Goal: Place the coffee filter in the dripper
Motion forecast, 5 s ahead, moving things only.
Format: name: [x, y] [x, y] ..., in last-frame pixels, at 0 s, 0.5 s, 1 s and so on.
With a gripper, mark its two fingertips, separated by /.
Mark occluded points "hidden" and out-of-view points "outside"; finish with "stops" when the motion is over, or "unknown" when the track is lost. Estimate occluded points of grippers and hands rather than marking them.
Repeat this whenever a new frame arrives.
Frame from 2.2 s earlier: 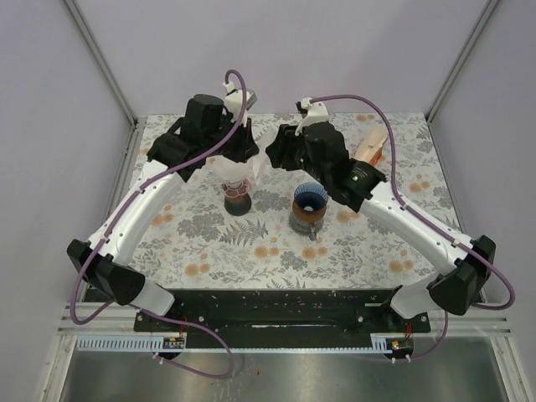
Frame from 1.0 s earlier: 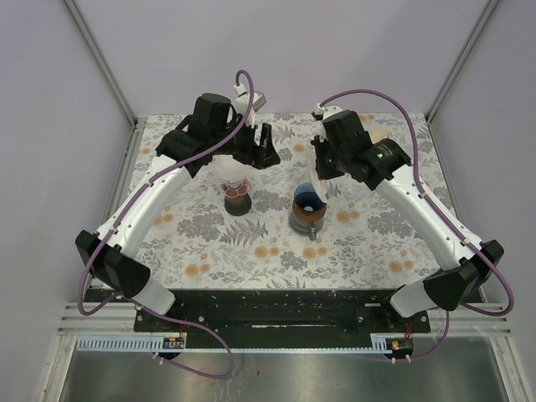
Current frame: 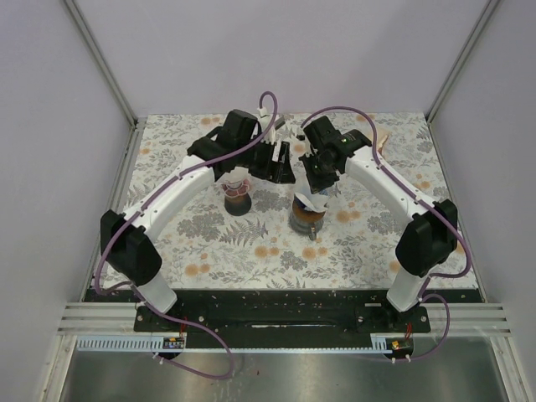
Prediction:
robot's left gripper: [277, 175]/[294, 180] [286, 179]/[303, 187] [283, 183]/[300, 191] [283, 184]/[299, 192] [283, 185]/[299, 193] [279, 186]/[296, 194] [278, 176]/[296, 184] [274, 169]/[292, 175] [277, 179]/[294, 184] stops
robot's right gripper: [313, 191]/[313, 191] [311, 189]/[311, 189] [307, 186]/[317, 183] [309, 176]/[321, 173] [306, 191]/[306, 191] [308, 195]/[308, 195] [312, 199]/[312, 199] [309, 206]/[309, 206] [308, 205]/[308, 205] [305, 202]/[306, 202] [303, 198]/[311, 195]

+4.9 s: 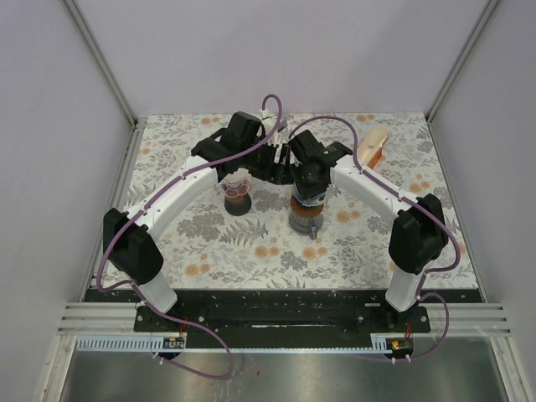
robot's left gripper: [276, 175]/[293, 181] [276, 175]/[293, 181] [276, 175]/[293, 181] [276, 175]/[293, 181] [276, 175]/[293, 181] [276, 175]/[293, 182] [280, 177]/[297, 185] [279, 155]/[297, 166] [170, 118]/[199, 121] [118, 166]/[145, 156] [132, 187]/[158, 180]
robot's right gripper: [303, 198]/[310, 196] [302, 185]/[312, 182] [304, 180]/[332, 174] [311, 197]/[330, 195] [315, 197]/[322, 196] [314, 196]/[316, 195] [306, 198]/[326, 195] [306, 177]/[334, 171] [364, 132]/[392, 139] [378, 161]/[402, 173] [377, 160]/[402, 170]

